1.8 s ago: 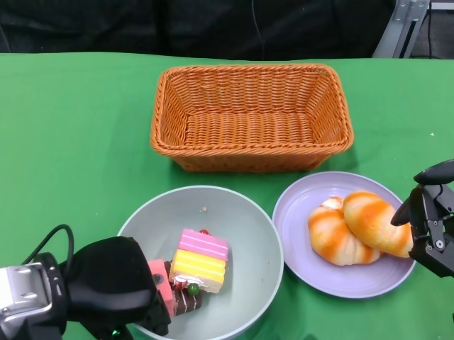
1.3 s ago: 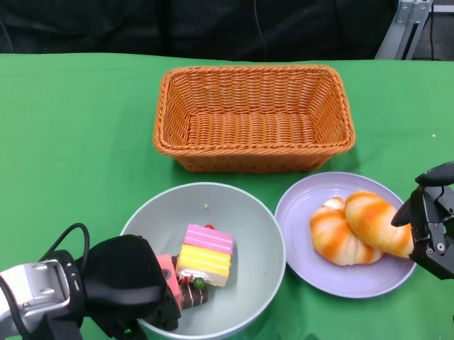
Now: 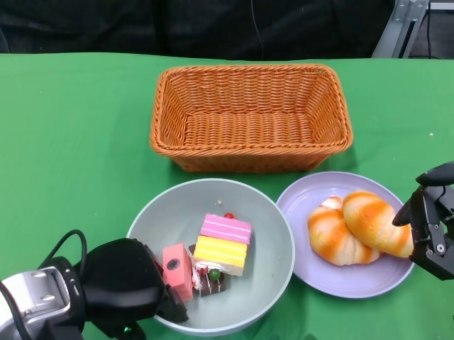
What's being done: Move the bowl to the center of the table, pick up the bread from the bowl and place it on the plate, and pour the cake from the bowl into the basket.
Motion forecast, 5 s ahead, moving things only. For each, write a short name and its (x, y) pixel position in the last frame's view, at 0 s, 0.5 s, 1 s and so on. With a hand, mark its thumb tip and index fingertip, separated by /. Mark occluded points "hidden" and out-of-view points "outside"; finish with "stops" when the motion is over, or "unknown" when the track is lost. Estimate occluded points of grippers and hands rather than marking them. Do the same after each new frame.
pale blue-green bowl: (211, 257) (219, 243) (220, 231) (222, 221) (231, 210) (253, 174) (266, 133) (269, 92) (281, 68) (303, 59) (318, 55)
pink striped cake: (226, 230) (233, 217) (234, 208) (242, 197) (251, 187) (271, 154) (281, 114) (281, 74) (290, 52) (309, 48) hidden
yellow striped cake: (220, 256) (229, 242) (230, 232) (235, 223) (243, 212) (264, 178) (275, 139) (278, 99) (291, 72) (312, 64) hidden
salmon cake slice with cherry: (178, 272) (192, 262) (186, 258) (186, 248) (191, 235) (212, 199) (225, 161) (234, 126) (255, 94) hidden hidden
chocolate striped cake: (207, 273) (220, 261) (220, 252) (225, 244) (231, 233) (253, 200) (264, 162) (267, 124) (283, 94) hidden hidden
left robot hand: (150, 337)/(184, 319) (177, 318)/(204, 310) (181, 302)/(198, 289) (176, 294)/(188, 283) (180, 282)/(191, 269) (203, 245)/(214, 228) (220, 206)/(230, 185) (233, 169)/(242, 142) (255, 145)/(263, 106) (283, 130)/(286, 80) (304, 121)/(299, 61)
right robot hand: (418, 191)/(416, 180) (416, 188)/(416, 178) (417, 188)/(416, 177) (410, 190)/(408, 179) (394, 198)/(391, 189) (367, 217)/(364, 206) (345, 231)/(343, 220) (336, 235)/(334, 225) (329, 234)/(326, 225) (324, 238)/(320, 230) (320, 242)/(316, 234)

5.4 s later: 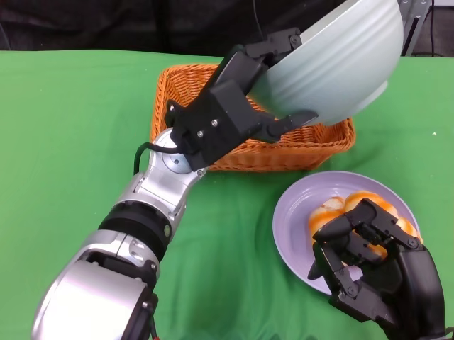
pale blue-green bowl: (326, 54) (323, 48) (320, 42) (312, 37) (309, 34) (311, 39) (310, 39) (305, 37) (280, 39) (294, 27) (290, 19)
pink striped cake: hidden hidden hidden hidden hidden (285, 120) (270, 127) (264, 129) stops
chocolate striped cake: hidden hidden hidden hidden hidden hidden hidden hidden (306, 122) (301, 132) (301, 132)
left robot hand: (317, 115)/(304, 48) (318, 98)/(299, 33) (319, 80)/(294, 18) (315, 64)/(282, 6) (307, 42)/(266, 4) (304, 38)/(261, 4) (298, 29)/(254, 5) (294, 15)/(245, 11) (286, 1)/(233, 13) (307, 2)/(253, 1) (302, 20)/(249, 4)
right robot hand: (316, 244)/(313, 237) (315, 245)/(312, 239) (314, 247)/(311, 240) (311, 249)/(309, 242) (310, 251)/(308, 243) (310, 252)/(308, 244) (310, 253)/(308, 245) (310, 254)/(308, 245) (310, 254)/(307, 246) (310, 254)/(307, 246) (312, 248)/(309, 241)

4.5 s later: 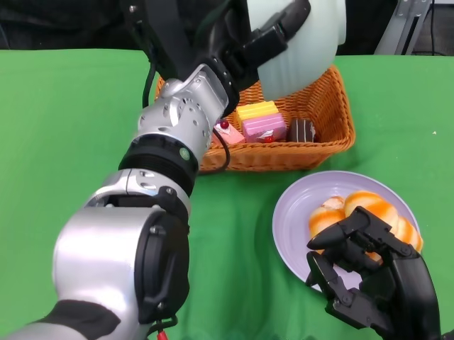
pale blue-green bowl: (294, 27) (290, 19) (286, 10) (273, 16) (250, 38) (210, 87) (184, 140) (186, 199) (185, 233) (183, 244) (181, 241)
left robot hand: (307, 2)/(253, 1) (302, 20)/(249, 4) (297, 38)/(246, 7) (259, 68)/(236, 33) (203, 110)/(215, 81) (166, 162)/(174, 157) (143, 218)/(152, 219) (138, 265)/(145, 264) (134, 290)/(140, 290) (131, 300)/(138, 302) (132, 303)/(149, 303)
right robot hand: (310, 254)/(307, 246) (312, 248)/(309, 241) (314, 243)/(311, 236) (316, 239)/(312, 232) (318, 237)/(314, 229) (320, 234)/(316, 227) stops

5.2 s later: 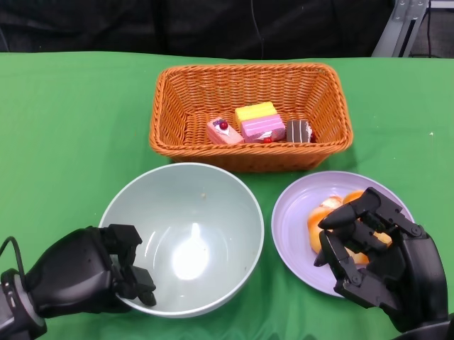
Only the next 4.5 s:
left robot hand: (133, 305)/(152, 304) (132, 311)/(167, 270) (131, 318)/(182, 236) (172, 240)/(195, 187) (170, 187)/(180, 167) (159, 216)/(169, 208) (164, 233)/(172, 228) (178, 225)/(179, 220) (183, 217)/(183, 213) (184, 220)/(187, 216)
right robot hand: (323, 233)/(319, 225) (322, 234)/(318, 226) (321, 234)/(318, 226) (320, 235)/(317, 227) (329, 233)/(327, 225) (345, 231)/(343, 224) (345, 238)/(343, 230) (335, 235)/(332, 227) (330, 234)/(327, 225) (328, 237)/(324, 228)

